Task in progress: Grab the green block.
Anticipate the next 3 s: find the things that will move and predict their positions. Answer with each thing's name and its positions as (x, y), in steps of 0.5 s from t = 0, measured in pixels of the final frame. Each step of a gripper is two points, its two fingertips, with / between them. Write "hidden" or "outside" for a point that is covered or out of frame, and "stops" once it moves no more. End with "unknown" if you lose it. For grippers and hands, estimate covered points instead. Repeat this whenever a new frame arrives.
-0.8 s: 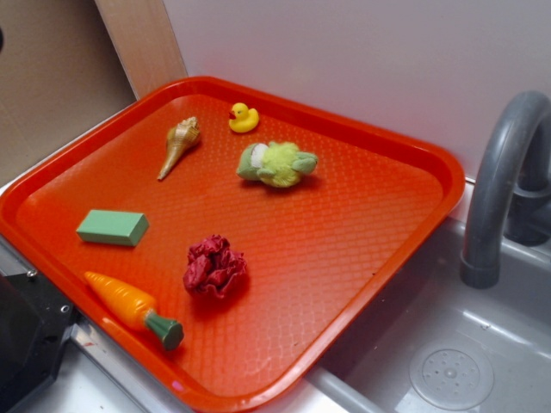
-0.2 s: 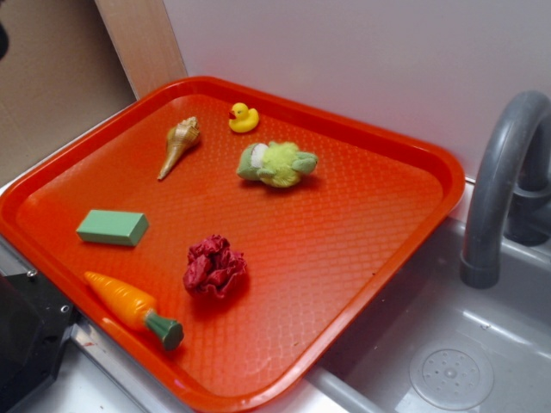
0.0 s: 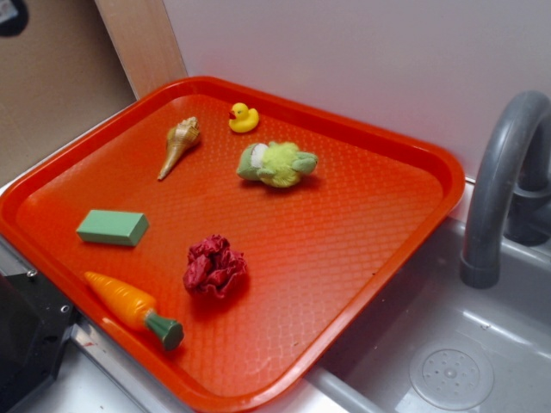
green block: (113, 227) (113, 227) (113, 227) (114, 225) (115, 223) (112, 221) (100, 220)
black robot gripper: outside outside (53, 138)/(108, 93) (72, 180)/(118, 134) (90, 222)/(128, 175) (101, 252)/(130, 208) (90, 243)/(114, 212)

